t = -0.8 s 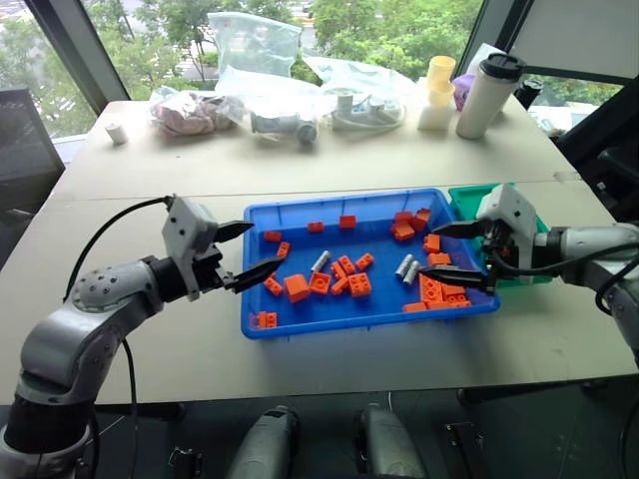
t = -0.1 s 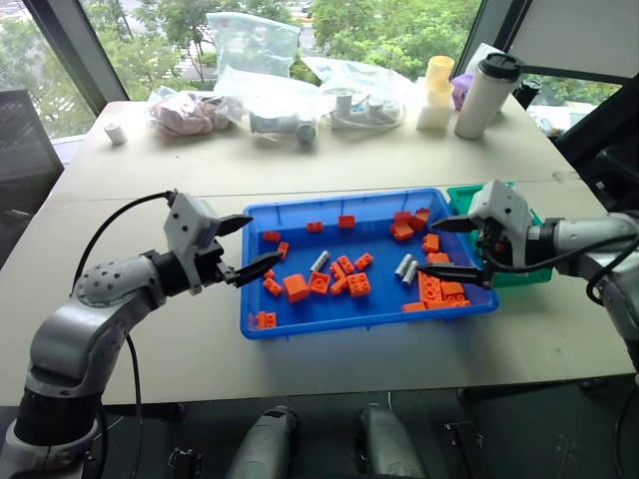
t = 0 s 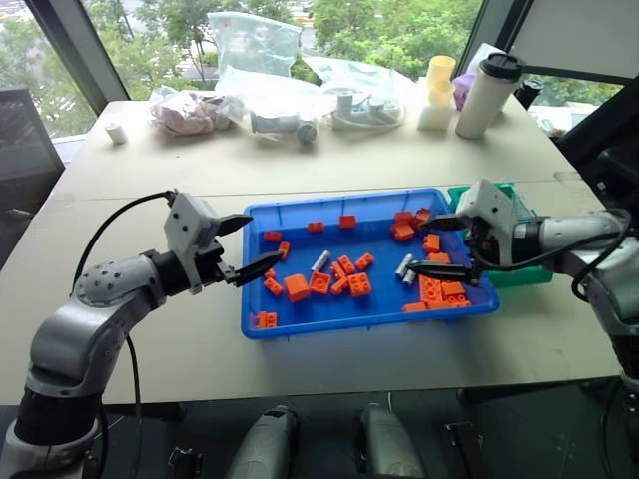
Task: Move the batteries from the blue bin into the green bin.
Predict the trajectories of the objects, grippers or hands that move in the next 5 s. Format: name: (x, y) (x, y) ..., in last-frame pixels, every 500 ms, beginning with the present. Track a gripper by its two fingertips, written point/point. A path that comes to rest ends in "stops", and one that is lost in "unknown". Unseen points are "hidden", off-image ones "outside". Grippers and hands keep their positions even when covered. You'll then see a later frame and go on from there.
silver battery: (321, 261) (316, 261) (315, 262) (313, 263) (312, 264) (414, 236) (487, 233) hidden hidden hidden hidden
square orange brick: (319, 283) (316, 283) (313, 283) (319, 297) stops
left gripper: (254, 217)/(284, 253) (236, 211)/(269, 243) (234, 214)/(268, 246) (237, 214)/(271, 245) (236, 214)/(271, 245) (250, 216)/(282, 248) (262, 218)/(293, 250) (267, 217)/(297, 252) (272, 216)/(302, 253) stops
right gripper: (421, 223)/(406, 265) (340, 227)/(324, 260) (310, 241)/(300, 272) (312, 254)/(306, 275) (310, 258)/(307, 272) (411, 234)/(405, 246) (496, 208)/(477, 232) (458, 223)/(439, 251) (419, 238)/(402, 270) (404, 249)/(388, 281) (402, 254)/(389, 277)

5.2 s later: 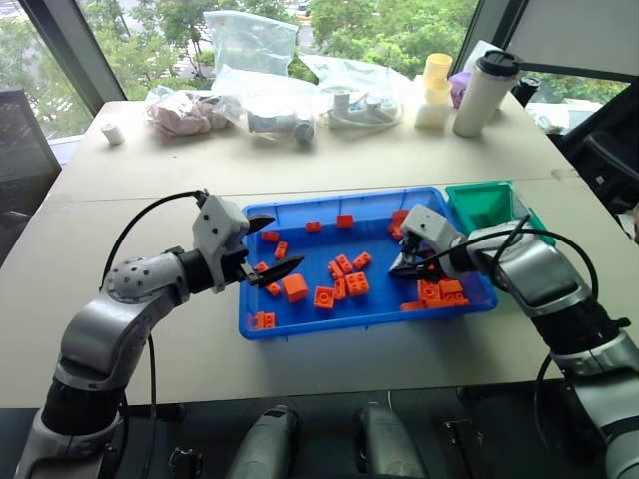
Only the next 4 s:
silver battery: hidden (481, 242) hidden hidden hidden hidden (477, 214) stops
silver battery: (398, 262) (515, 192) (491, 260) hidden hidden hidden (489, 260) hidden hidden
silver battery: (408, 263) (403, 263) (403, 263) (406, 264) (405, 265) (404, 265) (419, 239) (488, 216) (505, 244)
right gripper: (400, 256)/(389, 272) (509, 187)/(497, 196) (502, 195)/(478, 220) (440, 202)/(418, 238) (427, 222)/(409, 253) (413, 242)/(400, 268) (421, 231)/(408, 250) (489, 206)/(469, 221) (495, 186)/(467, 213)

